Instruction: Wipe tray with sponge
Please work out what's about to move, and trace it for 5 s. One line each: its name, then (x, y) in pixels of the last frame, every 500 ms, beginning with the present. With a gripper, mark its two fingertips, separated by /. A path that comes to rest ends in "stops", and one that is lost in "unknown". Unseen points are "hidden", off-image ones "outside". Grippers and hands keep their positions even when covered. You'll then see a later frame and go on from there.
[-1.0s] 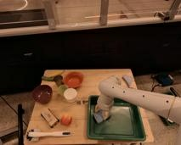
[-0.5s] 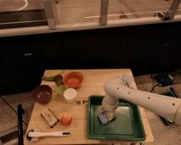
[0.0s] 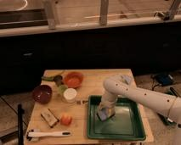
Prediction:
blue sponge: (103, 114) (98, 117) (102, 120) (103, 115) (99, 116) (101, 120) (105, 118) (103, 115) (98, 116) stops
robot's right gripper: (105, 114)/(104, 113) (100, 116)/(99, 116) (102, 119)/(101, 118) (105, 114)/(104, 113) (99, 115)/(98, 114) (100, 120)/(99, 119) (106, 117)/(105, 116) (104, 113)/(103, 113) (98, 115)/(97, 115) stops

